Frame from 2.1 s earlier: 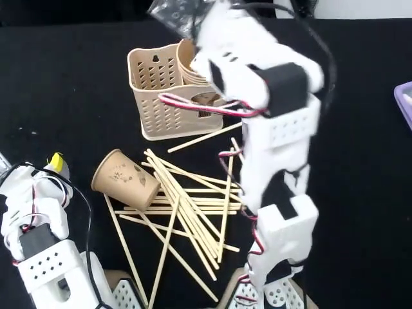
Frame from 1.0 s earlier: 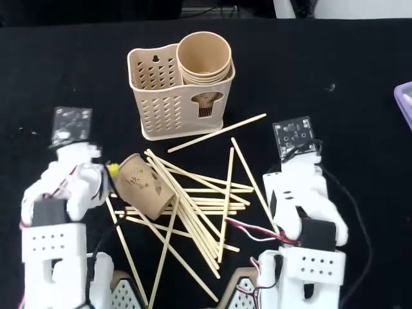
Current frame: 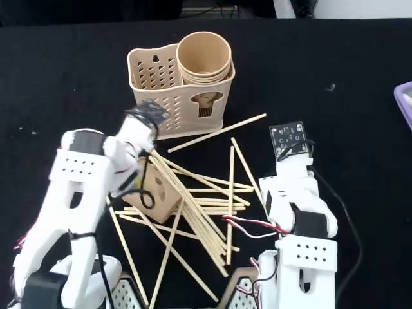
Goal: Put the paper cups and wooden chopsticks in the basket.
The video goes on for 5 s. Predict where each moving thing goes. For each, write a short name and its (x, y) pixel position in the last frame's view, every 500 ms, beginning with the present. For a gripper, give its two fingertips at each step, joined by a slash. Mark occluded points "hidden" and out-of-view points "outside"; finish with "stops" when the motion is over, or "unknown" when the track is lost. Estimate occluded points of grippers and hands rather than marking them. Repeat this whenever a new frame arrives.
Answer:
brown paper cup: (150, 191) (167, 194) (170, 195) (192, 210) (201, 218) (202, 219) (207, 216) (209, 176) (189, 162) (117, 164) (100, 176)
wooden chopstick: (166, 256) (192, 269) (190, 268) (194, 270) (196, 272) (196, 273) (198, 277) (206, 285) (212, 294) stops
wooden chopstick: (230, 205) (254, 196) stops
wooden chopstick: (192, 225) (202, 220) (203, 219) (206, 218) (207, 217) (207, 217) (208, 215) (213, 205) stops
wooden chopstick: (188, 194) (198, 185) (198, 185) (198, 185) (198, 185) (198, 183) (202, 178) stops
wooden chopstick: (188, 205) (200, 196) (200, 196) (201, 196) (202, 196) (202, 196) (203, 195) (207, 192) stops
left gripper: (139, 181)/(131, 174) (148, 187)/(138, 180) (139, 178)/(130, 173) (178, 193)/(169, 186) (194, 201)/(184, 193) (193, 207)/(183, 195) (190, 227)/(181, 207) (185, 203)/(180, 196) (163, 190)/(158, 183) (88, 189)/(82, 182) (75, 201)/(71, 193)
right gripper: (276, 198)/(283, 198) (276, 198)/(283, 198) (276, 198)/(283, 198) (283, 196)/(291, 196) (294, 195)/(302, 196) (302, 196)/(310, 197) stops

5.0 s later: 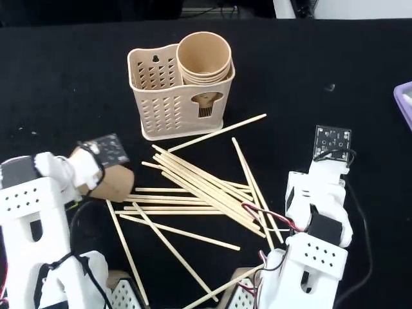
brown paper cup: (100, 176) (105, 170) (109, 163) (113, 156) (113, 145) (116, 134) (119, 122) (120, 123) (120, 124) (105, 111) (83, 75)
left gripper: (75, 201)/(71, 193) (86, 194)/(79, 185) (97, 187)/(87, 177) (107, 180)/(95, 169) (116, 144)/(93, 147) (120, 120)/(90, 131) (117, 97)/(87, 115) (115, 113)/(89, 122) (106, 124)/(92, 128) (86, 120)/(80, 121) (62, 86)/(55, 86)

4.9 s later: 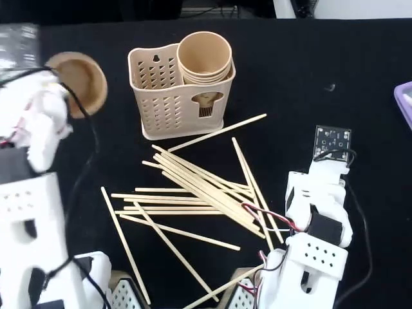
brown paper cup: (75, 84) (113, 40) (197, 42) (204, 47) (206, 49) (206, 52) (205, 57) stops
left gripper: (57, 98)/(50, 98) (84, 38)/(73, 37) (171, 33)/(160, 35) (187, 40)/(177, 40) (200, 31)/(177, 39) (207, 25)/(175, 38) (213, 29)/(180, 38) (190, 59)/(161, 65) (149, 106)/(125, 110) (126, 192)/(107, 196) (129, 219)/(103, 220)

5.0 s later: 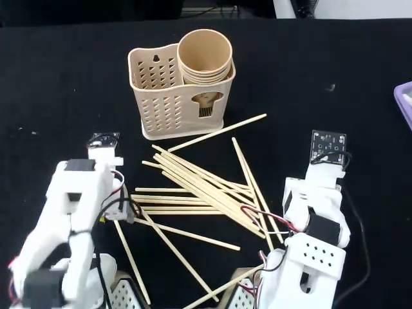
wooden chopstick: (126, 245) (130, 246) (124, 236) (100, 191) (87, 205) (106, 212) (125, 220) (125, 220) (125, 222) (126, 219) (126, 213)
wooden chopstick: (175, 252) (180, 248) (181, 248) (181, 248) (181, 248) (181, 248) (181, 248) (182, 247) (177, 251) (171, 259) (169, 261)
wooden chopstick: (180, 232) (184, 226) (191, 228) stops
wooden chopstick: (175, 212) (185, 208) stops
left gripper: (129, 219)/(103, 220) (127, 207)/(114, 208) (120, 196)/(114, 196) (96, 173)/(90, 174) (108, 195)/(103, 191) (139, 217)/(130, 204) (171, 238)/(156, 218) (171, 225)/(158, 211) (168, 230)/(157, 217) (161, 241)/(154, 224) (152, 256)/(147, 234)

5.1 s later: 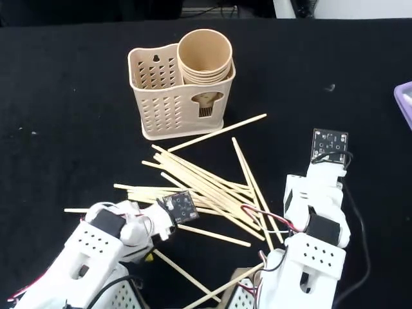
wooden chopstick: (126, 212) (127, 199) (126, 200) (126, 206) stops
wooden chopstick: (169, 261) (170, 237) (167, 216) (163, 202) stops
wooden chopstick: (191, 229) (193, 213) (193, 210) (194, 216) stops
left gripper: (150, 259)/(145, 236) (150, 239)/(145, 226) (147, 225)/(143, 217) (148, 213)/(143, 208) (151, 205)/(144, 203) (162, 215)/(154, 212) (179, 235)/(170, 229) (195, 255)/(188, 247) (211, 276)/(206, 265) (227, 297)/(224, 283) (227, 298)/(225, 284)
right gripper: (299, 199)/(306, 200) (299, 199)/(306, 200) (300, 198)/(308, 199) (297, 198)/(305, 197) (280, 217)/(283, 211) (283, 222)/(285, 215) (299, 211)/(304, 205) (317, 205)/(323, 200) (336, 206)/(343, 202) (355, 207)/(362, 204) (363, 208)/(370, 205)

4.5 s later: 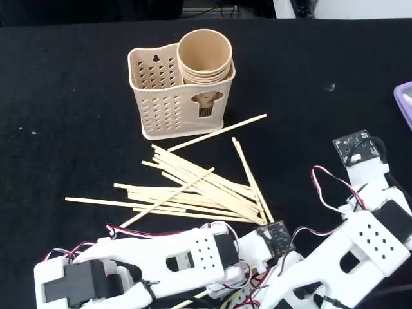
left gripper: (227, 297)/(224, 283) (227, 298)/(225, 284) (228, 298)/(226, 284) (229, 299)/(227, 285) (229, 298)/(227, 285) (229, 297)/(227, 285) (230, 297)/(228, 285) (248, 291)/(246, 276) (247, 288)/(245, 275) (247, 285)/(244, 275) (234, 274)/(231, 265)
right gripper: (355, 207)/(362, 204) (363, 208)/(370, 205) (370, 208)/(378, 206) (377, 209)/(384, 207) (380, 209)/(388, 207) (383, 209)/(391, 207) outside outside outside outside outside

